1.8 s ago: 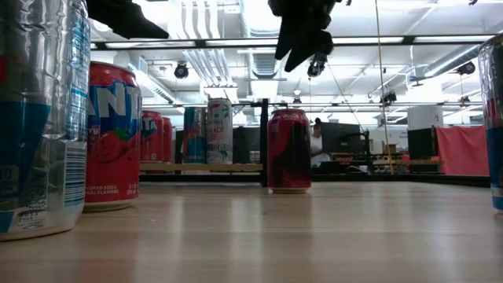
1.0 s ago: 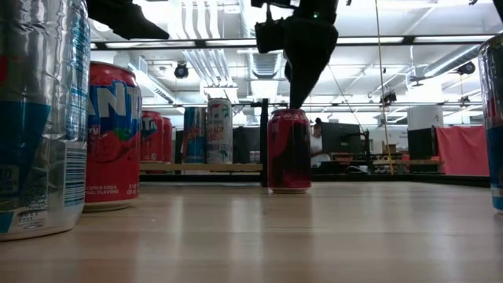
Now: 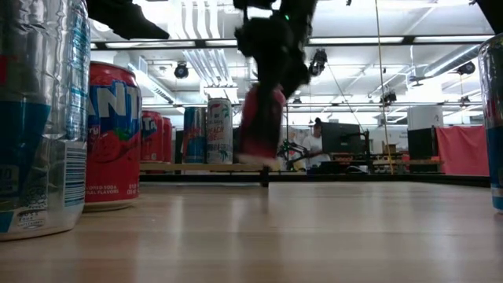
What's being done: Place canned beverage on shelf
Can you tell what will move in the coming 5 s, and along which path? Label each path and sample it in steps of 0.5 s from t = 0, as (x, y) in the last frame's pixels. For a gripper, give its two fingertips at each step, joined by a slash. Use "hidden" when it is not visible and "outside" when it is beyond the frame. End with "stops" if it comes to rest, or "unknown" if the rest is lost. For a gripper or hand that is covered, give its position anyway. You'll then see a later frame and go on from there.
dark red cola can: (261, 126) (239, 120) (228, 119) (232, 122) (236, 126) (238, 128) (237, 129) (236, 132) stops
robot's right gripper: (264, 105)/(275, 113) (224, 84)/(236, 94) (231, 101)/(244, 107) (233, 105)/(245, 108) (240, 114)/(250, 116) (239, 115)/(250, 116) (236, 115)/(248, 116) (234, 114)/(247, 116) (231, 105)/(244, 107) (227, 97)/(235, 99) (232, 107)/(232, 107)

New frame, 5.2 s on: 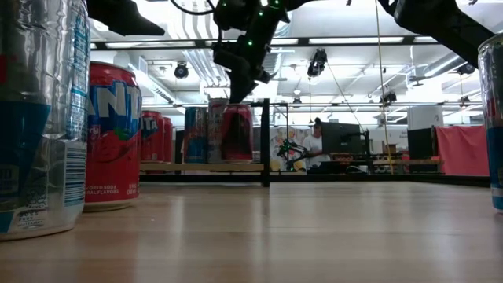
robot's left gripper: (163, 32)/(163, 32) (163, 32)/(163, 32) (163, 32)/(163, 32) (163, 32)/(163, 32) (168, 7)/(168, 7) (167, 6)/(167, 6) (160, 5)/(160, 5) (106, 26)/(106, 26) (109, 34)/(104, 30) (125, 59)/(75, 30) (125, 66)/(73, 39)
robot's right gripper: (234, 108)/(234, 108) (238, 109)/(238, 109) (239, 108)/(239, 108) (236, 83)/(236, 83) (236, 40)/(236, 40) (218, 60)/(218, 60) (224, 64)/(224, 64) (288, 53)/(288, 53) (302, 44)/(302, 44) stops

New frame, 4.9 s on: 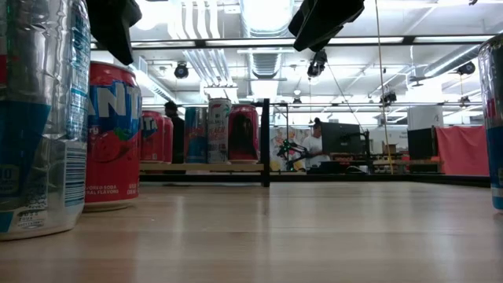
red strawberry Fanta can: (99, 137) (99, 137) (103, 137) (108, 138) (130, 118) (152, 97) (160, 115) (168, 129) (171, 133) stops
robot's left gripper: (126, 61)/(74, 31) (127, 74)/(77, 52) (129, 99)/(76, 88) (132, 100)/(93, 96) (133, 71)/(96, 68) (162, 73)/(146, 76) (171, 93)/(161, 95) (171, 109)/(164, 112) (173, 112)/(166, 115) stops

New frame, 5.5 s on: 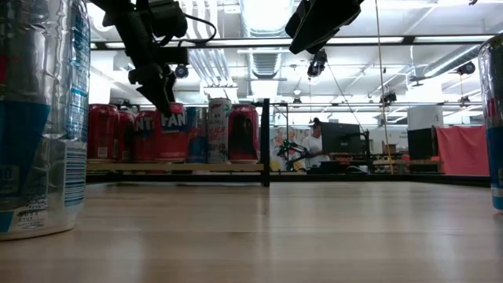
red strawberry Fanta can: (171, 133) (171, 133) (170, 134) (169, 134) (169, 134) (168, 134) (165, 134) (162, 134) (160, 134) stops
robot's left gripper: (174, 112)/(168, 115) (173, 112)/(168, 116) (174, 112)/(169, 116) (177, 86)/(174, 87) (167, 101)/(167, 101) (164, 106)/(164, 106) (158, 107)/(158, 107) (165, 104)/(165, 104) (157, 105)/(157, 105) (180, 93)/(180, 93) (177, 109)/(177, 109)

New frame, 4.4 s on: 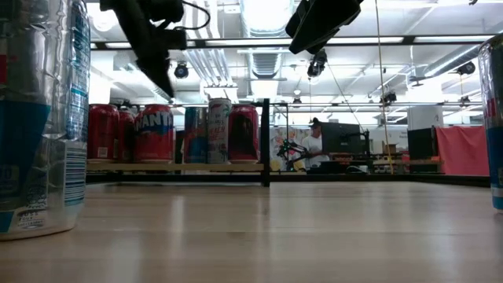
red strawberry Fanta can: (157, 134) (157, 134) (152, 134) (147, 134) (144, 134) (141, 134) stops
robot's left gripper: (171, 96)/(171, 96) (180, 105)/(180, 105) (171, 111)/(171, 111) (165, 112)/(165, 112) (156, 98)/(156, 98) (134, 105)/(134, 105) (134, 107)/(134, 107) (130, 107)/(130, 107) (137, 107)/(137, 107) (132, 112)/(132, 112) (155, 82)/(155, 82)
robot's right gripper: (296, 49)/(296, 49) (296, 49)/(296, 49) (296, 49)/(296, 49) (296, 49)/(296, 49) (297, 49)/(296, 49) (297, 50)/(297, 50) (297, 49)/(297, 50) (297, 49)/(297, 49) (297, 49)/(297, 49) (297, 49)/(297, 49) (301, 24)/(301, 24)

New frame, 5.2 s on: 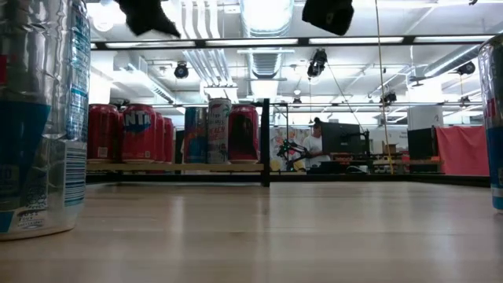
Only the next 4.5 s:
silver and blue Red Bull can: (500, 123) (500, 123) (500, 123) (500, 123) (500, 123) (500, 123) (497, 123) (494, 124) (419, 95) (322, 62)
robot's left gripper: (179, 35)/(179, 35) outside outside outside outside outside outside outside outside outside
robot's right gripper: (308, 18)/(308, 18) outside outside outside outside outside outside outside (455, 69)/(473, 77) (326, 29)/(327, 40)

